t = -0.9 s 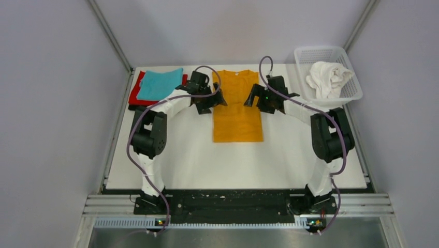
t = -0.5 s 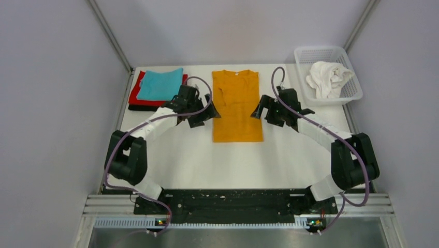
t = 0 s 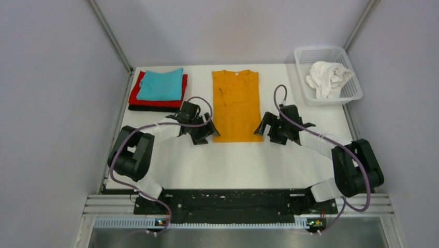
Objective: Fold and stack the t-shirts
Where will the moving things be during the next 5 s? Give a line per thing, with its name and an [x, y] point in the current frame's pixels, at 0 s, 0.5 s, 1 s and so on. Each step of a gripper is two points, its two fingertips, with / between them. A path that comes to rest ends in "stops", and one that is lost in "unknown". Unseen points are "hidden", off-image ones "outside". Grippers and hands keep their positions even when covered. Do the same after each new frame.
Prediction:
orange t-shirt: [237, 106] [237, 106] [237, 106] [237, 113] [239, 137] [239, 140] [239, 129] [239, 123] [239, 120] stops
robot's left gripper: [208, 142]/[220, 135] [216, 140]/[217, 140] [217, 139]/[217, 139] [216, 142]/[216, 142] [214, 178]/[214, 178] [219, 161]/[219, 161] [216, 117]/[216, 117] [220, 102]/[220, 102] [221, 99]/[222, 99] [212, 104]/[227, 97] [214, 116]/[229, 112]
robot's right gripper: [255, 133]/[270, 139] [254, 133]/[269, 140] [258, 137]/[264, 140] [260, 143]/[260, 143] [265, 178]/[265, 178] [264, 170]/[264, 170] [266, 125]/[266, 126] [269, 112]/[269, 112] [265, 107]/[266, 107] [262, 97]/[276, 105] [268, 104]/[283, 111]

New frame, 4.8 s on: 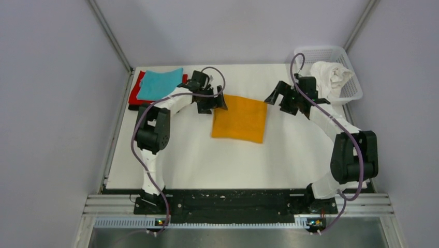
orange t-shirt: [239, 119] [241, 119] [231, 115] [199, 100] [182, 86] [181, 76] [175, 76] [166, 81] [164, 82] stops
robot's left gripper: [212, 113]/[227, 109] [224, 115]/[229, 115] [216, 110]/[216, 111] [182, 84]/[183, 85] [172, 69]/[173, 69] [174, 59]/[175, 59] [162, 58]/[162, 58] [150, 74]/[151, 74] [145, 78]/[145, 78] [127, 79]/[145, 74] [153, 99]/[171, 89]
robot's right gripper: [265, 101]/[280, 108] [273, 108]/[289, 115] [283, 110]/[302, 115] [282, 112]/[301, 117] [283, 112]/[302, 117] [284, 112]/[304, 117] [286, 112]/[306, 117] [287, 114]/[307, 120] [287, 115]/[307, 121] [288, 116]/[308, 122] [291, 118]/[310, 126]

